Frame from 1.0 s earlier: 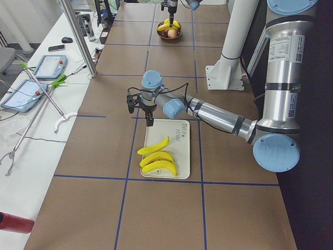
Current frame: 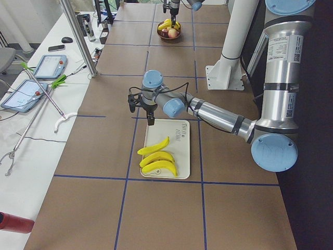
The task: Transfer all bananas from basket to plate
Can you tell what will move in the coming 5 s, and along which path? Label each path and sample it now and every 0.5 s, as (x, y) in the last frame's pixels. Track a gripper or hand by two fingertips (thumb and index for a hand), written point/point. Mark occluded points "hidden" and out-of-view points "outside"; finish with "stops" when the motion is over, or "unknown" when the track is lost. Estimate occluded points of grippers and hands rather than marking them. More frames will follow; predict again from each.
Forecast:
yellow banana: (167, 25) (163, 25) (159, 26) (159, 34) (160, 44) (161, 53) (161, 55) (161, 57) (161, 61) (161, 82) (162, 113)
human hand on the left: outside outside outside outside outside (34, 6)/(32, 8) (27, 10)/(25, 13) (21, 12)/(20, 16) stops
robot's left gripper: (149, 124)/(147, 110) (149, 117)/(147, 103) (155, 91)/(151, 78) (157, 71)/(151, 58) (160, 60)/(154, 47) (159, 59)/(153, 47) (160, 61)/(154, 51) (158, 59)/(155, 55) (157, 64)/(154, 60) (151, 86)/(149, 82) (154, 120)/(152, 115)
robot's right gripper: (172, 28)/(172, 25) (170, 24)/(169, 22) (164, 27)/(163, 25) (161, 35)/(159, 34) (163, 49)/(162, 49) (167, 54)/(166, 54) (169, 54)/(168, 54) (169, 53)/(167, 53) (167, 49)/(165, 50) (159, 39)/(158, 40) (156, 36)/(156, 33)

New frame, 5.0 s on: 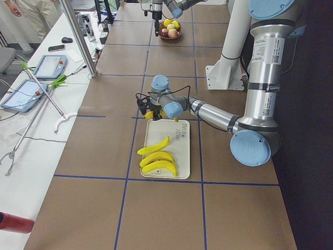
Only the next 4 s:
yellow banana: (162, 114) (162, 134) (163, 136) hidden hidden hidden hidden hidden hidden
human hand on the left: (20, 13)/(19, 16) (18, 13)/(17, 16) (20, 13)/(19, 16) (25, 11)/(24, 14) (30, 9)/(29, 12) (36, 6)/(35, 9) (29, 10)/(28, 13) (18, 17)/(16, 20) (6, 24)/(4, 27)
human hand on the right: (53, 1)/(55, 2) (50, 1)/(52, 2) (52, 1)/(54, 2) outside outside outside outside outside (40, 12)/(42, 15)
robot's left gripper: (154, 121)/(152, 116) (154, 137)/(152, 133) (151, 142)/(147, 131) (144, 155)/(145, 140) (146, 175)/(152, 159) (147, 183)/(153, 165) (147, 182)/(153, 164) (151, 184)/(156, 166) (153, 186)/(158, 167)
robot's right gripper: (156, 36)/(155, 33) (157, 30)/(155, 26) (158, 25)/(156, 21) (159, 18)/(157, 14) (161, 9)/(158, 4) (166, 1)/outside (171, 3)/outside stops

